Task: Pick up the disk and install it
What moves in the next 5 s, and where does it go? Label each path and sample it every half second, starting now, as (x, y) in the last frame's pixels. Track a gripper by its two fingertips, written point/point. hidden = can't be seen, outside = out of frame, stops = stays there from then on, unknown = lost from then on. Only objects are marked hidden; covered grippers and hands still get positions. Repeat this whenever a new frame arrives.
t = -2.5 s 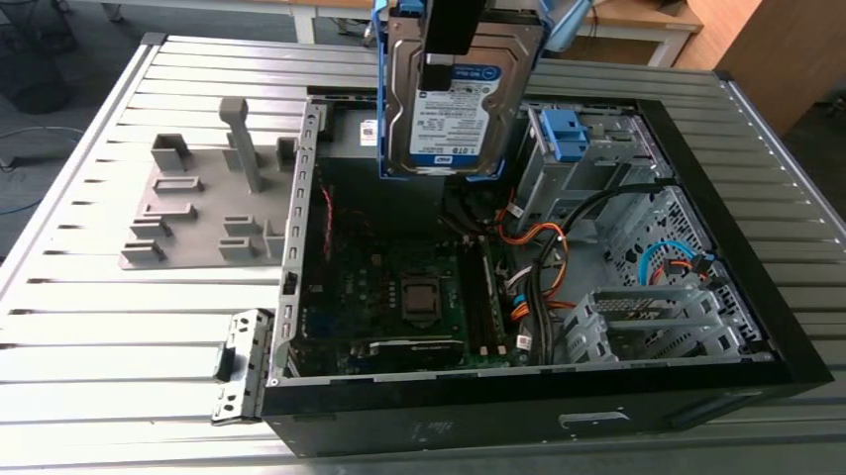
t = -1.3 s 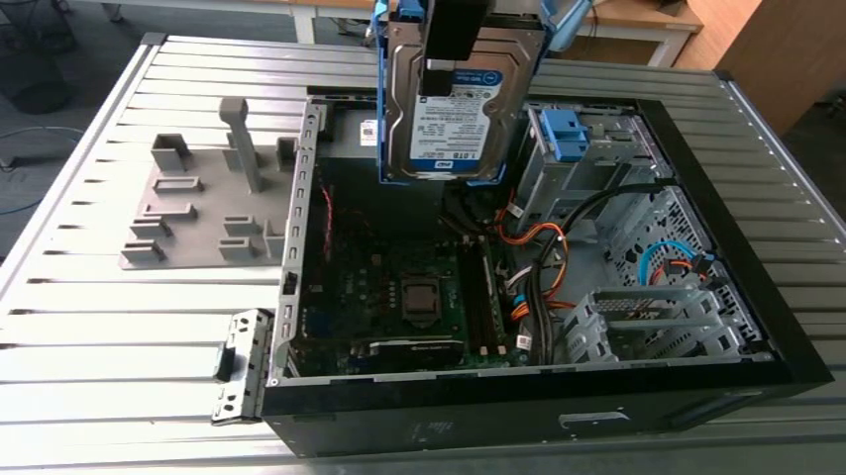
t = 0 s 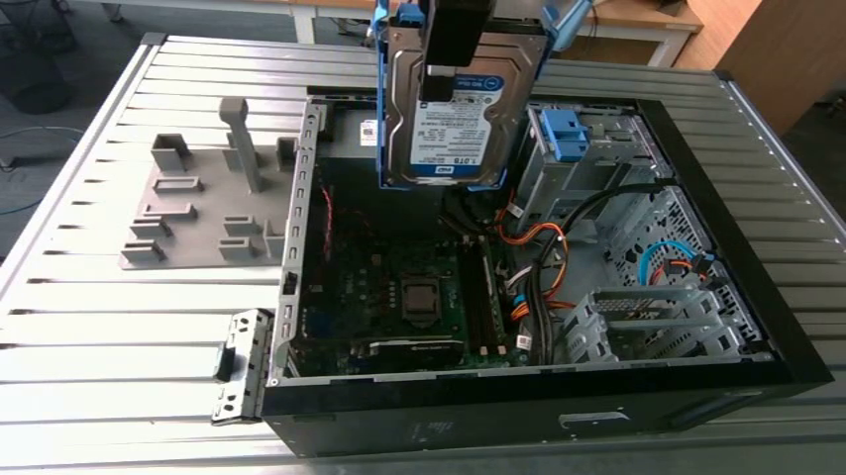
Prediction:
hard disk in blue caddy: (455, 102) (455, 104) (456, 106) (456, 108) (456, 110) (457, 112) (457, 114) (458, 117) stops
gripper: (431, 71)/(433, 95) (431, 73)/(433, 97) (431, 75)/(433, 99) (432, 77)/(433, 101) (432, 79)/(433, 103) (432, 80)/(434, 105) (432, 82)/(434, 107) (432, 84)/(434, 109) stops

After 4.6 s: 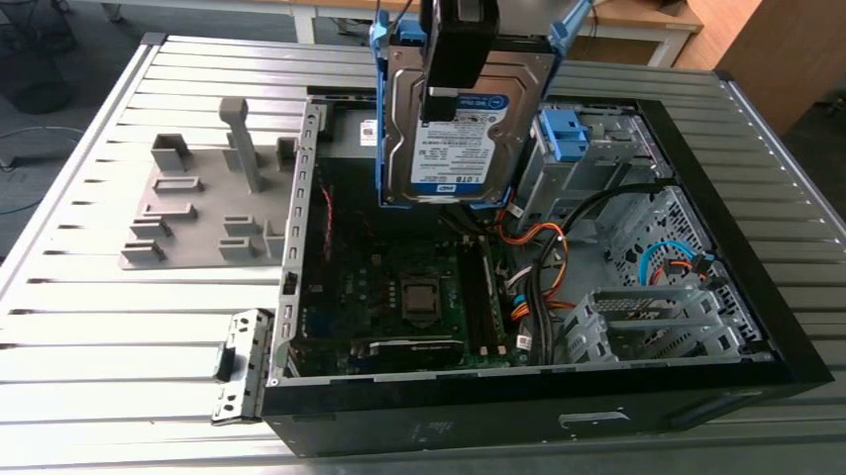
hard disk in blue caddy: (459, 121) (460, 123) (460, 125) (460, 128) (461, 131) (461, 133) (461, 135) (462, 138) (463, 140) stops
gripper: (433, 88)/(434, 114) (433, 91)/(435, 116) (433, 93)/(435, 119) (433, 95)/(435, 122) (434, 98)/(435, 124) (434, 100)/(436, 127) (434, 102)/(436, 129) (434, 104)/(436, 132) (434, 107)/(436, 134) stops

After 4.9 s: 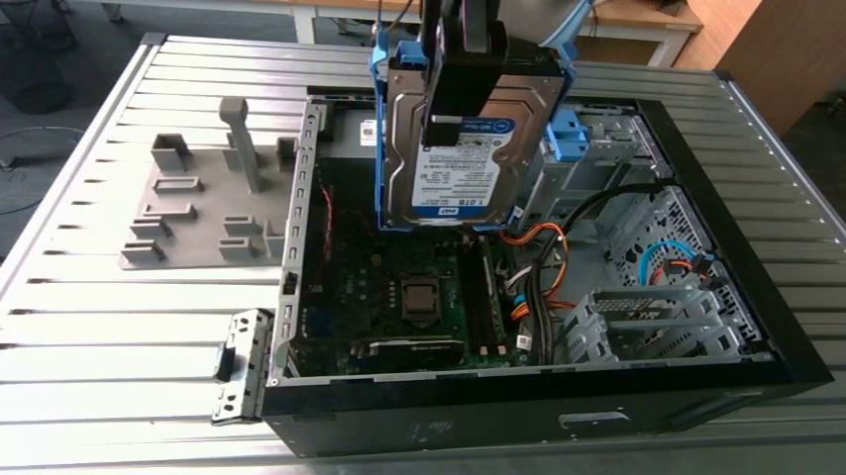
hard disk in blue caddy: (464, 144) (465, 147) (465, 149) (465, 151) (465, 154) (466, 156) (467, 159) (467, 161) (467, 164) stops
gripper: (435, 111)/(437, 139) (435, 113)/(437, 141) (435, 115)/(437, 143) (435, 117)/(437, 146) (436, 120)/(438, 149) (436, 122)/(438, 151) (436, 124)/(438, 154) (436, 127)/(438, 157) (437, 129)/(439, 159) stops

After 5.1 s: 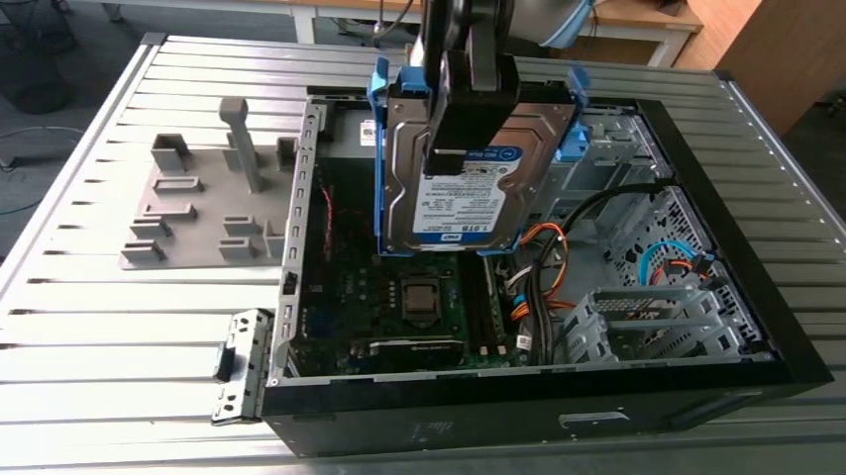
hard disk in blue caddy: (469, 170) (470, 178) (471, 187) (472, 195) (473, 203) (474, 208) (476, 211) (478, 211) (484, 211) (489, 211) (494, 211)
gripper: (437, 135)/(439, 166) (438, 140)/(440, 172) (438, 147)/(441, 180) (439, 157)/(442, 191) (440, 166)/(443, 201) (441, 175)/(444, 211) (441, 176)/(444, 212) (442, 176)/(445, 212) (448, 176)/(451, 212) (454, 176)/(457, 213) (459, 176)/(462, 213)

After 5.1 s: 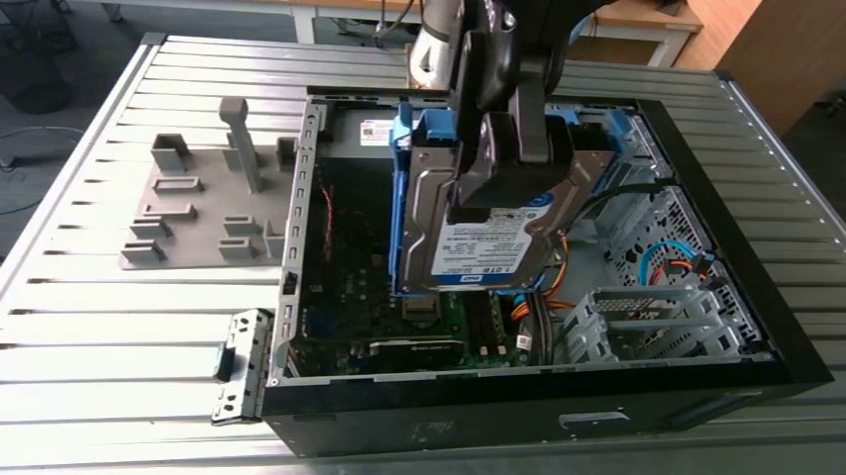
hard disk in blue caddy: (494, 211) (499, 211) (503, 211) (507, 211) (511, 211) (515, 212) (518, 212) (521, 212) (523, 212) stops
gripper: (459, 176)/(463, 213) (464, 176)/(468, 213) (468, 177)/(473, 213) (473, 177)/(478, 213) (477, 177)/(482, 213) (480, 177)/(485, 213) (483, 177)/(488, 213) (486, 177)/(491, 213) (488, 177)/(494, 213) stops

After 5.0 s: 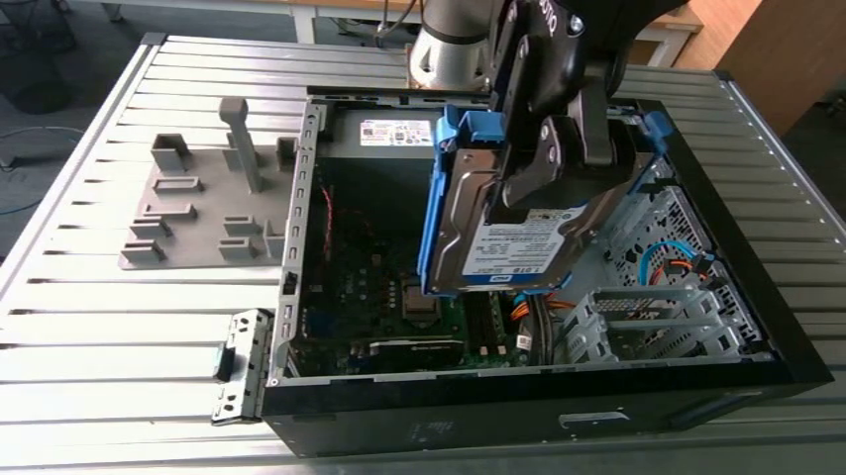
hard disk in blue caddy: (530, 212) (533, 212) (537, 212) (541, 212) (544, 212) (548, 212) (553, 212) (557, 213) (562, 213) (566, 213) (571, 214)
gripper: (494, 177)/(500, 213) (498, 177)/(504, 213) (502, 178)/(509, 213) (506, 178)/(513, 214) (510, 178)/(517, 214) (515, 178)/(522, 214) (519, 178)/(526, 214) (523, 178)/(531, 214) (529, 178)/(537, 214) (533, 178)/(542, 214) (538, 178)/(547, 214)

